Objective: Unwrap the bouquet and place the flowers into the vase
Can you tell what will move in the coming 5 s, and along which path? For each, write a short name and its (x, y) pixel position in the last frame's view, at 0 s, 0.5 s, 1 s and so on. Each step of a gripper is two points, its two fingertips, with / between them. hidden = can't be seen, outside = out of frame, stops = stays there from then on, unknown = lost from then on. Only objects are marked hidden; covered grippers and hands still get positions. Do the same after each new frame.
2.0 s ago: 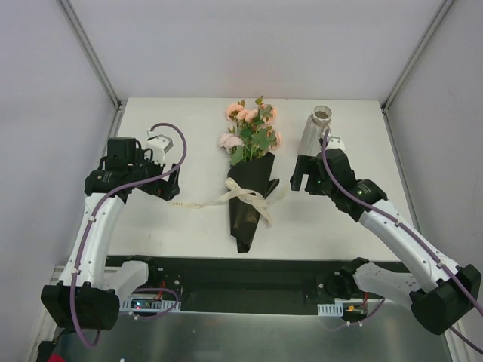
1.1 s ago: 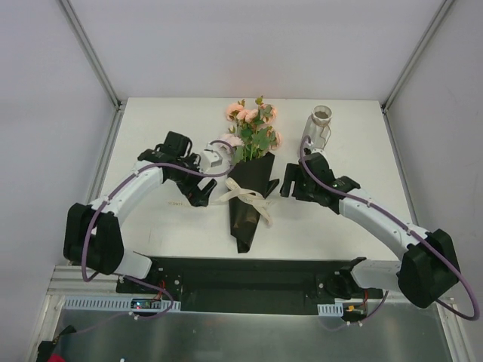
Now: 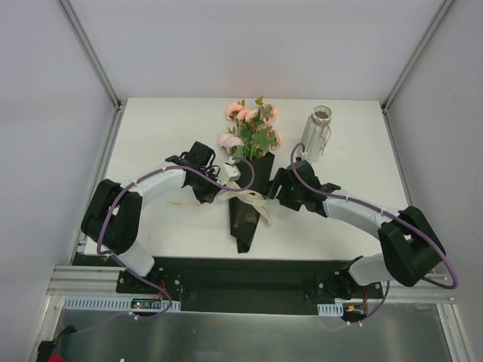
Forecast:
cream ribbon: (235, 198) (234, 198) (236, 198) (244, 198) (251, 200) stops
robot's left gripper: (212, 199)/(212, 200) (211, 195)/(212, 196) (205, 191)/(205, 192) (137, 160)/(139, 161) (126, 155)/(155, 162) (143, 183)/(168, 191) (142, 181)/(168, 188) (141, 179)/(167, 187) stops
robot's right gripper: (265, 194)/(280, 202) (264, 200)/(271, 205) (279, 193)/(279, 193) (357, 183)/(357, 183) (312, 184)/(340, 186) (238, 236)/(252, 211) (233, 245)/(241, 220) (232, 229)/(239, 207) (230, 209)/(243, 190) (250, 200)/(273, 185) (227, 222)/(243, 200)

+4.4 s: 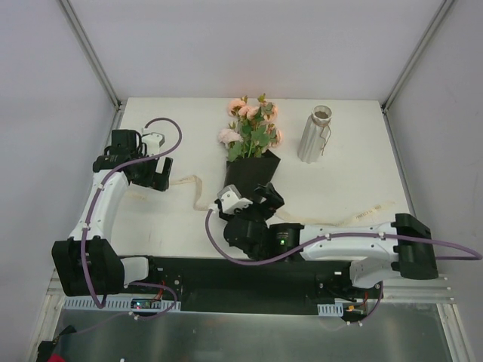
black wrapping paper: (250, 195) (250, 195) (250, 195) (245, 192) (236, 188) (247, 188) (264, 196) (272, 199) stops
robot's left gripper: (141, 177)/(167, 185) (144, 177)/(169, 185) (144, 178)/(170, 186) (145, 178)/(170, 186) (145, 178)/(170, 186) (151, 173)/(176, 184) (190, 146)/(211, 167) (261, 154)/(271, 180) (192, 136)/(215, 149) stops
robot's right gripper: (246, 199)/(268, 183) (230, 219)/(247, 197) (229, 217)/(242, 197) (222, 204)/(237, 187) (234, 180)/(259, 167) (259, 191)/(291, 187) (320, 170)/(351, 182) (343, 170)/(375, 182) (288, 164)/(305, 167) (261, 177)/(270, 177) (264, 179)/(265, 179)

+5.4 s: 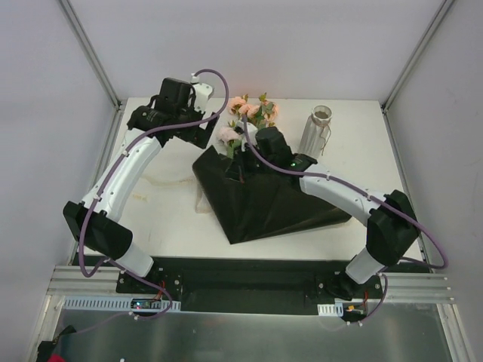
black wrapping paper: (264, 198) (253, 199) (247, 201) (250, 201) (250, 201) (250, 201) (251, 200) (251, 200) (250, 201) (249, 206) (247, 219)
robot's left gripper: (179, 125)/(206, 139) (147, 118)/(178, 124) (133, 119)/(165, 123) (193, 148)/(213, 157) (214, 167)/(227, 177) (215, 163)/(227, 174) (221, 171)/(223, 174) (223, 171)/(224, 171) (219, 204)/(219, 206) (217, 232)/(214, 237) (226, 207)/(208, 241)
robot's right gripper: (225, 175)/(225, 175) (164, 207)/(175, 196) (154, 196)/(170, 181) (248, 151)/(266, 144) (279, 161)/(295, 157) (283, 161)/(297, 158) (286, 160)/(298, 157) (287, 160)/(299, 157) (284, 162)/(293, 161) (254, 191)/(260, 189) (239, 233)/(243, 229)

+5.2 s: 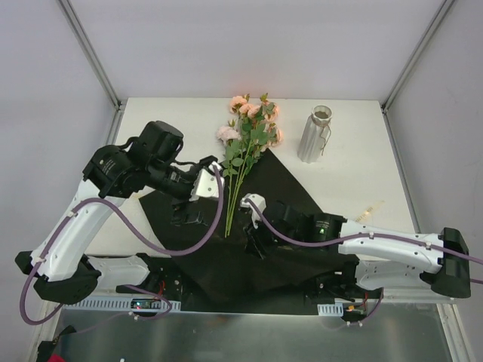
black wrapping paper: (247, 228) (245, 246) stops
long peach rose stem: (252, 160) (252, 160) (252, 160) (252, 160) (253, 161) (247, 159) (267, 119) (293, 68) (327, 26) (353, 23) (345, 49)
pale pink rose stem: (230, 175) (230, 175) (230, 175) (230, 175) (229, 175) (227, 175) (224, 175) (221, 175) stops
twin-bloom peach rose stem: (242, 155) (242, 155) (242, 155) (242, 155) (242, 155) (235, 155) (233, 155) stops
robot's left gripper: (217, 186)/(209, 222) (198, 172)/(209, 198) (190, 168)/(206, 185) (187, 174)/(203, 190) (184, 175)/(201, 192) (182, 177)/(198, 195) (177, 175)/(195, 193) (172, 174)/(191, 191) stops
robot's right gripper: (245, 250)/(249, 245) (251, 189)/(268, 182) (243, 158)/(252, 157) (242, 154)/(249, 154) (243, 155)/(249, 155) (246, 156)/(247, 156) (249, 143)/(250, 143) (266, 87)/(266, 87) (330, 24)/(330, 24) (356, 20)/(357, 20) (336, 64)/(342, 64)

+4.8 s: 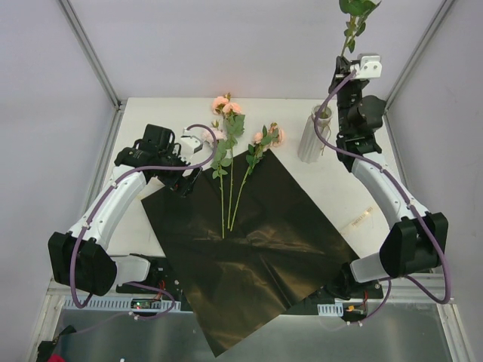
long peach rose stem: (346, 47) (344, 54) (342, 61) (340, 68) (342, 69) stops
short peach rose stem: (255, 171) (255, 171) (255, 171) (255, 171) (255, 171) (257, 170) (262, 136) (278, 74) (305, 59) (325, 48) (332, 45)
robot's right gripper: (341, 56)/(341, 56) (331, 81)/(346, 82) (262, 137)/(287, 132) (245, 169)/(269, 167) (244, 170)/(265, 171) (253, 171)/(257, 172) (257, 160)/(257, 160) (277, 76)/(278, 76) (314, 52)/(315, 52) (322, 45)/(323, 45) (327, 42)/(328, 42)

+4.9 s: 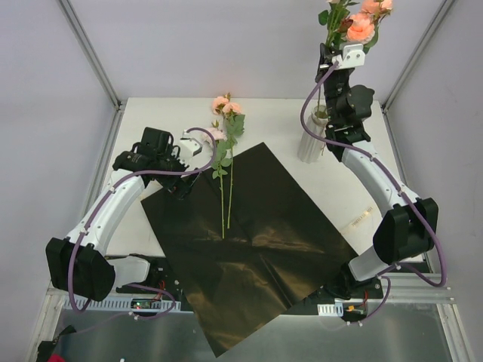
long peach rose stem: (343, 71) (344, 71) (348, 73) (353, 75) (357, 80) (350, 88) (344, 95) stops
short peach rose stem: (331, 45) (334, 45) (324, 64) (313, 83) (306, 97) stops
pale pink rose stem: (219, 175) (219, 175) (219, 175) (219, 175) (219, 175) (219, 175) (218, 174) (217, 170) (223, 156) (261, 100) (284, 66)
twin-bloom peach rose stem: (230, 154) (230, 154) (230, 154) (230, 154) (230, 154) (230, 154) (231, 154) (236, 153) (240, 152) stops
robot's left gripper: (170, 173)/(189, 192) (170, 173)/(190, 192) (170, 173)/(190, 192) (170, 173)/(190, 191) (165, 166)/(187, 184) (162, 164)/(185, 182) (162, 167)/(184, 185) stops
robot's right gripper: (325, 43)/(326, 42) (328, 41)/(329, 41) (318, 70)/(324, 69) (315, 89)/(338, 88) (238, 130)/(253, 124) (219, 180)/(233, 172) (211, 174)/(223, 169) (216, 177)/(226, 173) (216, 160)/(216, 160) (258, 90)/(259, 90) (306, 70)/(307, 70)

